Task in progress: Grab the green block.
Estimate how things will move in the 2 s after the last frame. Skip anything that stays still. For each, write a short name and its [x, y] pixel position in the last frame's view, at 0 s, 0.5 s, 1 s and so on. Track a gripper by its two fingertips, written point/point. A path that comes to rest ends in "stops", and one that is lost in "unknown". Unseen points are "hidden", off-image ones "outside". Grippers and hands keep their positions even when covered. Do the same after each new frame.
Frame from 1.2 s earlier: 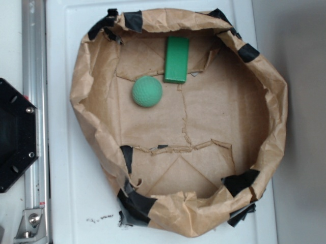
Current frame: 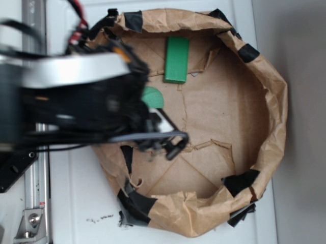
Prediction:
green block: [176, 60] [176, 60] [177, 62] [181, 66] [183, 68]
black robot gripper: [130, 76]/[143, 117] [140, 61]/[161, 91] [153, 52]/[181, 75] [170, 51]/[200, 73] [175, 53]/[203, 73]

